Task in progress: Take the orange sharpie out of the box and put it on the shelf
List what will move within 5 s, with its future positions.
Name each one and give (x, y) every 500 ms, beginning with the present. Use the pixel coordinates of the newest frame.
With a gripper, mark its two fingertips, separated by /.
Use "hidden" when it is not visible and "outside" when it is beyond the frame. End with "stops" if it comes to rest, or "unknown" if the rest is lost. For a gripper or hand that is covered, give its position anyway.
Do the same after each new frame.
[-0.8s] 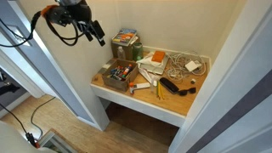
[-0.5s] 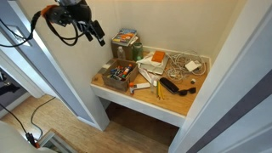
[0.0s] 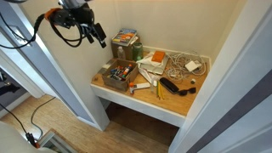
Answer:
orange sharpie marker: (118, 71) (118, 71) (118, 71) (118, 71) (118, 71) (118, 71) (118, 71) (118, 71) (118, 71) (118, 71) (121, 65)
gripper: (105, 46)/(94, 42) (111, 54)/(99, 52) (117, 53)/(105, 52) (118, 54)/(106, 53) (119, 59)/(108, 58) (121, 64)/(110, 63) (121, 67)/(111, 67) (120, 69)/(115, 69) (120, 69)/(116, 69) (119, 69)/(117, 69) (118, 65)/(116, 65)

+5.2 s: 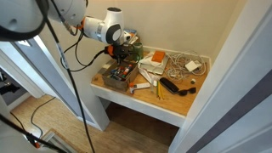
orange sharpie marker: (122, 62) hidden hidden hidden hidden hidden (155, 80) (155, 84) stops
gripper: (121, 63)/(119, 63) (132, 55)/(131, 54) (141, 56)/(139, 56) (144, 58)/(142, 58) (154, 63)/(152, 62) (159, 69)/(157, 69) (159, 77)/(157, 77) (157, 83)/(156, 83) (157, 86)/(156, 85) (163, 83)/(155, 81) (173, 71)/(161, 67)

